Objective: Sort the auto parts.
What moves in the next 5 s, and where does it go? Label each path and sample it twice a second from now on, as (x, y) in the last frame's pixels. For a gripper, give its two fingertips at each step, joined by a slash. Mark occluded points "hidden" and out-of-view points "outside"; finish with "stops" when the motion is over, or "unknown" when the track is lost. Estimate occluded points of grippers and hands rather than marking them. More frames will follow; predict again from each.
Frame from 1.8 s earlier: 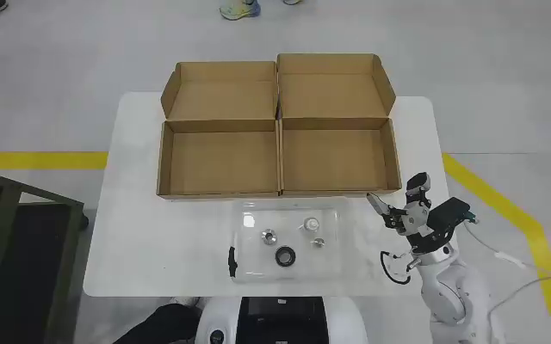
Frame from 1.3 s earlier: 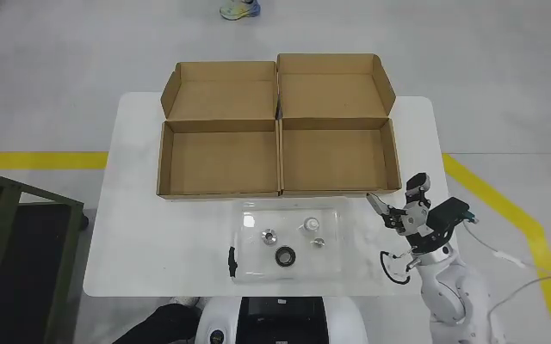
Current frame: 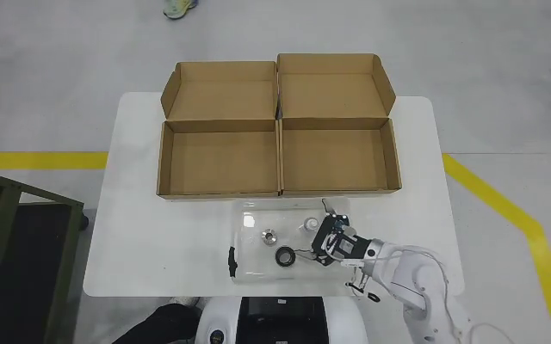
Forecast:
small white bottle: (311, 225) (311, 225) (311, 225) (300, 218) (282, 205) (313, 177) (303, 169) (294, 160) (297, 154) (305, 150) (305, 155)
robot's right gripper: (294, 255)/(320, 203) (297, 242)/(313, 212) (301, 231)/(308, 216) (286, 230)/(295, 212) (274, 216)/(284, 193) (306, 190)/(317, 163) (320, 180)/(330, 152) (285, 165)/(297, 148) (288, 156)/(300, 144) (297, 151)/(309, 141) (296, 156)/(307, 146)

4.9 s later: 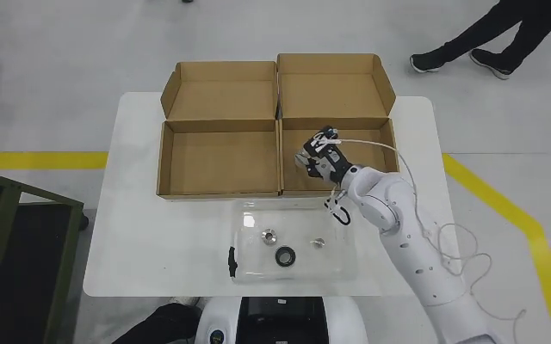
small metal part with beige base: (318, 243) (318, 243) (318, 243) (318, 243) hidden hidden hidden hidden hidden (299, 226) (270, 216)
robot's right gripper: (297, 155)/(308, 146) (294, 158)/(307, 147) (287, 166)/(328, 125) (286, 220)/(318, 165) (300, 260)/(321, 203) (307, 269)/(323, 214) (312, 256)/(322, 221) (313, 255)/(319, 231) (309, 246)/(310, 238) (295, 231)/(298, 222) (263, 224)/(267, 213)

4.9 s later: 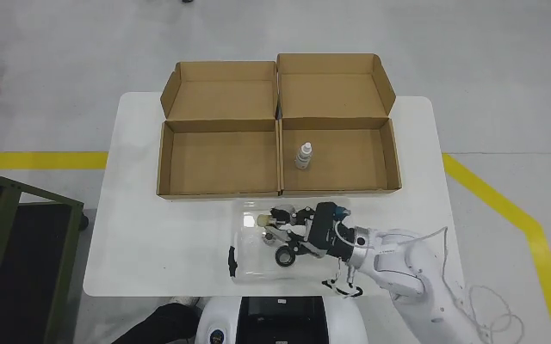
small metal part with beige base: (269, 221) (274, 197) (306, 172) (295, 176) (301, 173) (319, 165) (336, 157) (332, 159) (327, 160) stops
robot's right gripper: (266, 225)/(270, 215) (272, 202)/(276, 191) (307, 178)/(309, 165) (305, 180)/(308, 166) (290, 178)/(295, 168) (320, 160)/(325, 153) (328, 156)/(334, 151) (327, 160)/(332, 155) (318, 165)/(328, 154) (317, 164)/(334, 144) (301, 216)/(324, 169)

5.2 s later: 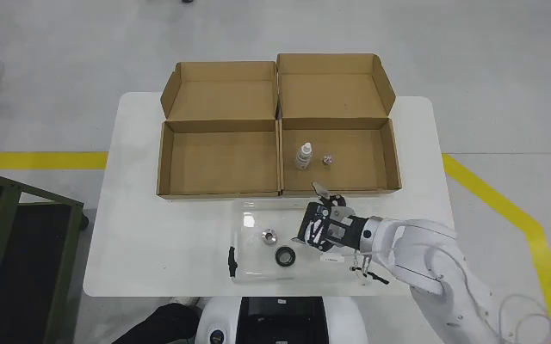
black cylindrical bushing: (285, 256) (285, 256) (285, 256) (285, 256) (285, 254) (283, 248) (282, 242) (292, 234) (298, 233) stops
robot's right gripper: (293, 243)/(314, 186) (294, 266)/(308, 209) (298, 269)/(306, 215) (292, 272)/(296, 221) (281, 281)/(282, 232) (279, 265)/(279, 241) (279, 255)/(282, 231) (288, 246)/(293, 223) (293, 244)/(299, 223) (294, 253)/(303, 217) (294, 244)/(300, 220)

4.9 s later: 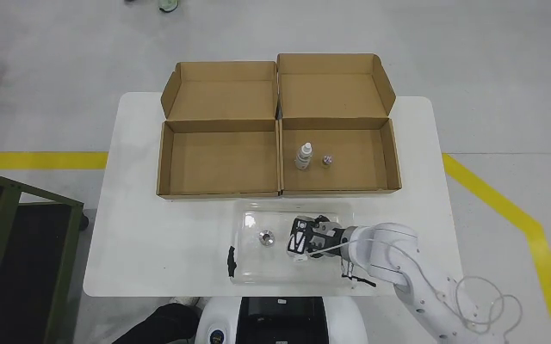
black cylindrical bushing: (300, 235) (295, 233) (285, 230) (282, 215) (275, 200) (279, 181) (263, 170) (256, 164) (258, 171) hidden hidden
robot's right gripper: (294, 245)/(301, 219) (287, 243)/(293, 219) (276, 242)/(284, 217) (273, 228)/(282, 201) (265, 212)/(276, 181) (268, 195)/(281, 162) (251, 182)/(264, 156) (241, 173)/(253, 151) (246, 178)/(257, 158) (247, 180)/(260, 158) (233, 193)/(256, 143)

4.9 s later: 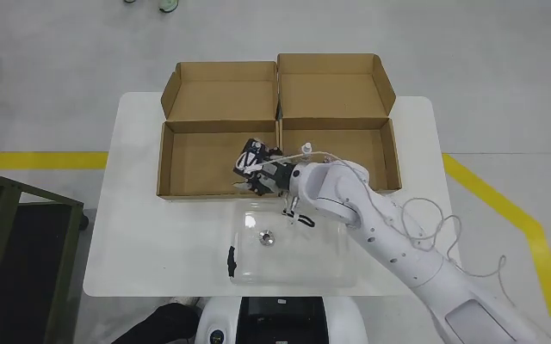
silver metal cylinder: (267, 238) (267, 238) hidden hidden hidden hidden (250, 226) (262, 193) (284, 168) (275, 165) (269, 162)
robot's right gripper: (234, 189)/(257, 143) (245, 235)/(262, 174) (261, 261)/(270, 204) (263, 261)/(270, 212) (261, 250)/(265, 223) (251, 247)/(253, 232) (242, 238)/(245, 221) (256, 198)/(262, 177) (286, 175)/(294, 154) (285, 173)/(293, 153) (252, 168)/(259, 152)

